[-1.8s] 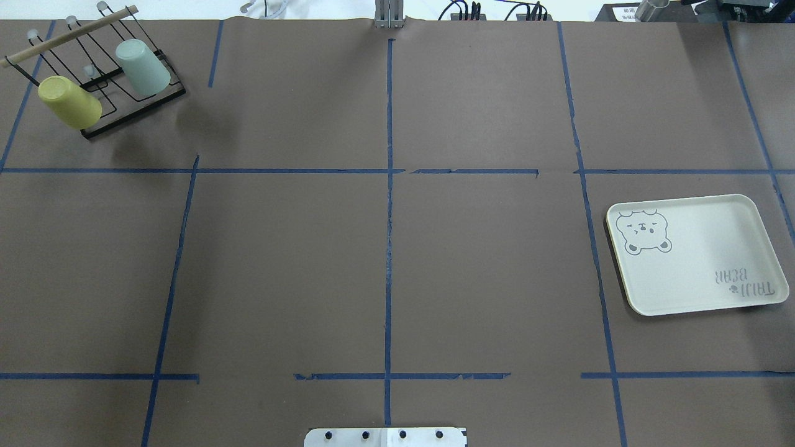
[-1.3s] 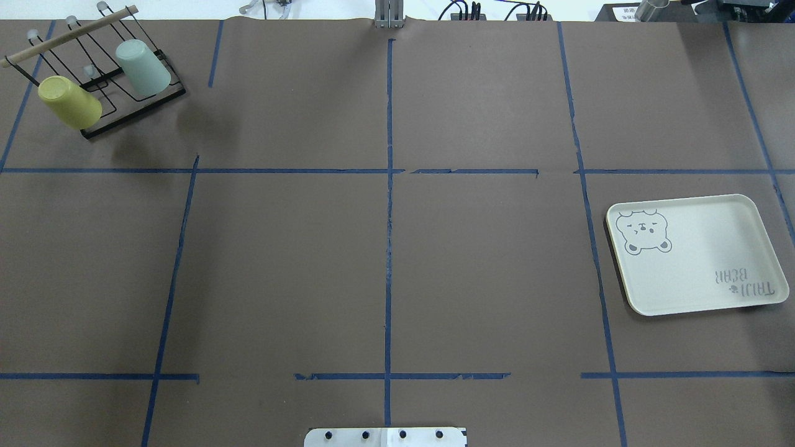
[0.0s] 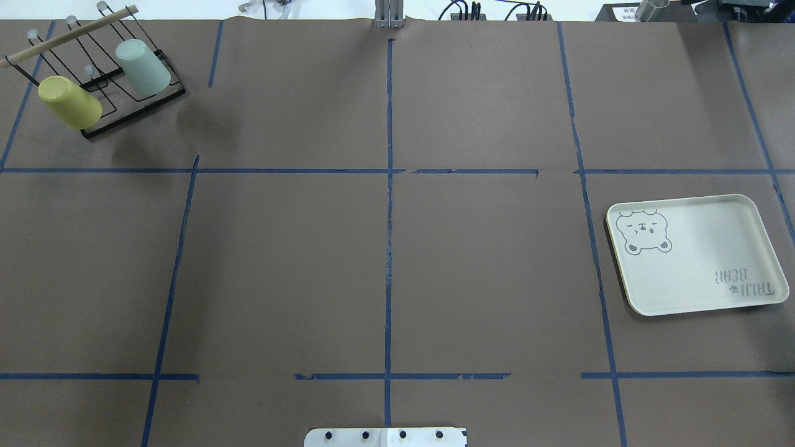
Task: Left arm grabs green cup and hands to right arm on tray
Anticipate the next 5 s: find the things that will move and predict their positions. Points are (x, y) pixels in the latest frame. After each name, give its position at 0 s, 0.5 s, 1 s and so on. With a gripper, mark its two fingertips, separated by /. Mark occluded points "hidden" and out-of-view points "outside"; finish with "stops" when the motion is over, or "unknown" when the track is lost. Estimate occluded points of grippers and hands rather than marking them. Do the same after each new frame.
pale green cup: (143, 67) (143, 67) (143, 67) (143, 67) (143, 67) (143, 67) (143, 67) (142, 67) (140, 65) (137, 64) (110, 44)
robot's left gripper: outside outside outside outside/(32, 82) (66, 50)/(117, 46) (91, 43)/(140, 41) (110, 55)/(158, 55) (110, 60)/(156, 61) (111, 64)/(156, 65) (119, 63)/(153, 64) (87, 40)/(123, 37)

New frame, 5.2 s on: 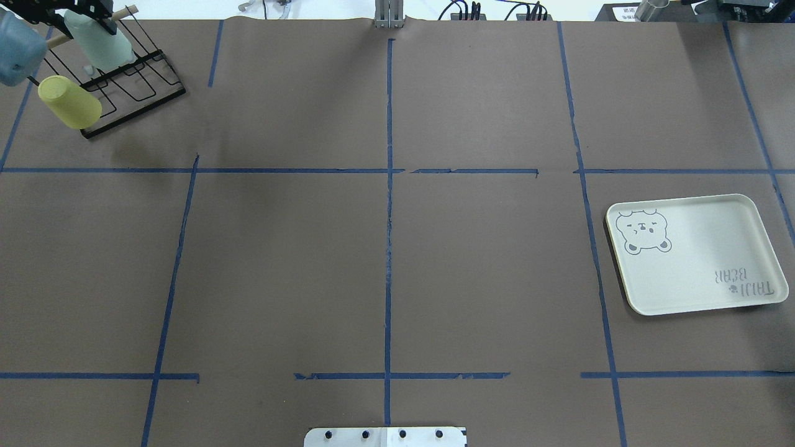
pale green cup: (99, 40) (114, 37) (204, 86) (270, 129) (325, 169) (366, 208) (370, 245) (376, 252) (388, 255) (402, 259) (409, 261)
robot's left gripper: (77, 36)/(114, 33) (88, 33)/(127, 26) (188, 90)/(224, 76) (283, 133)/(313, 110) (339, 172)/(363, 144) (356, 215)/(369, 182) (365, 258)/(366, 223) (372, 266)/(371, 230) (381, 266)/(380, 230) (403, 276)/(402, 238) (405, 274)/(404, 236)
robot's right gripper: outside outside (726, 202)/(756, 193) (581, 202)/(613, 206) (526, 202)/(551, 222) (477, 212)/(496, 238) (443, 212)/(445, 251) (440, 193)/(438, 236) (434, 200)/(433, 243) (422, 211)/(423, 251) (411, 229)/(412, 243)

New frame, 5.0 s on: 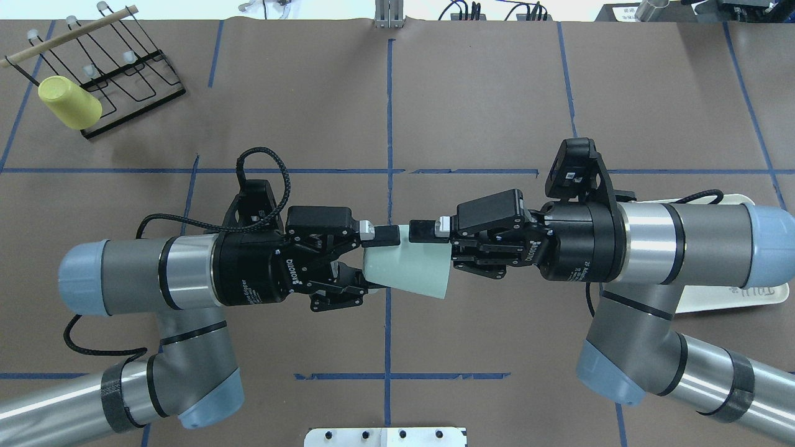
pale green cup: (409, 261) (410, 257) (422, 250) (520, 210) (618, 171) (701, 175) (727, 221) (726, 242) (715, 244) stops
robot's left gripper: (405, 274)/(404, 236) (403, 274)/(401, 234) (390, 274)/(386, 222) (376, 247)/(379, 196) (363, 213)/(376, 163) (325, 200)/(357, 168) (268, 185)/(314, 166) (246, 187)/(296, 172) (246, 187)/(296, 171) (246, 186)/(296, 171) (236, 178)/(287, 163)
robot's right gripper: (411, 230)/(412, 243) (412, 236)/(413, 238) (422, 232)/(422, 234) (509, 180)/(509, 182) (620, 143)/(620, 145) (692, 162)/(693, 163) (701, 225)/(702, 226) (706, 242)/(708, 242) (693, 245)/(695, 245) (684, 244)/(700, 243) (700, 214)/(751, 210)

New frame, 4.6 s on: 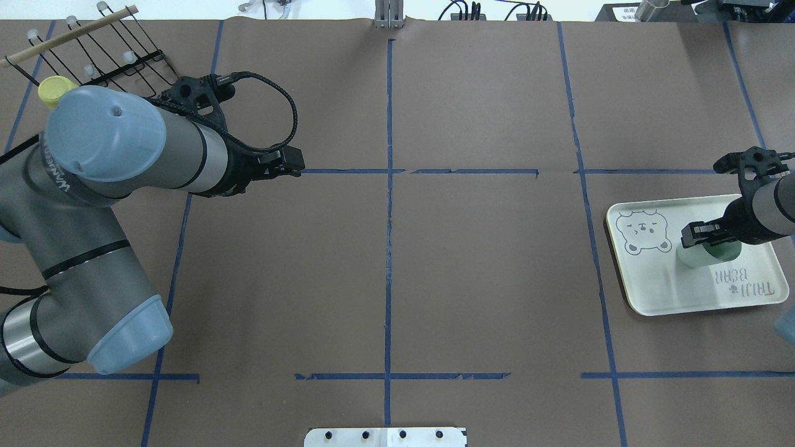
robot's left gripper: (246, 186)/(296, 171) (228, 175)/(280, 162) (128, 178)/(181, 175) outside outside outside outside outside outside outside outside
robot's right gripper: (683, 241)/(706, 240) (711, 207)/(764, 203) (785, 198)/outside outside outside outside outside outside outside outside outside

